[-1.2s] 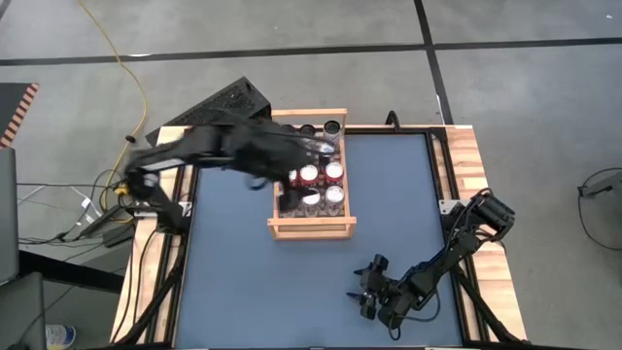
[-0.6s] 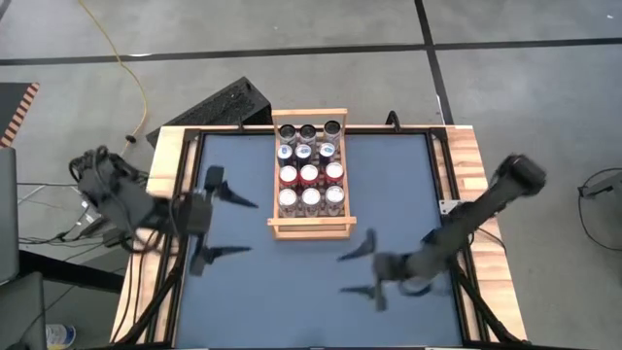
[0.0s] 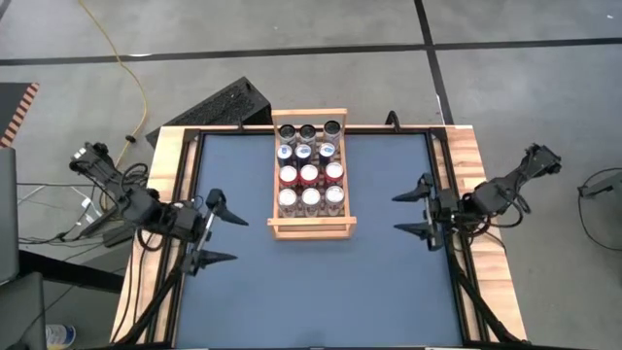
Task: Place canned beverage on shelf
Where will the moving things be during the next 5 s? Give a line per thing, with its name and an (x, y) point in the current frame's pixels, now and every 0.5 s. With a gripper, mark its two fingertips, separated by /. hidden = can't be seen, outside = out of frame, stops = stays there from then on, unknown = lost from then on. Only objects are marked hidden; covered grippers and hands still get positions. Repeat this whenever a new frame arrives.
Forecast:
robot's left gripper: (249, 226)/(238, 258) (250, 234)/(239, 261) (249, 229)/(241, 252) (250, 225)/(244, 247) (215, 209)/(199, 232) (225, 261)/(204, 280) (228, 259)/(210, 279) stops

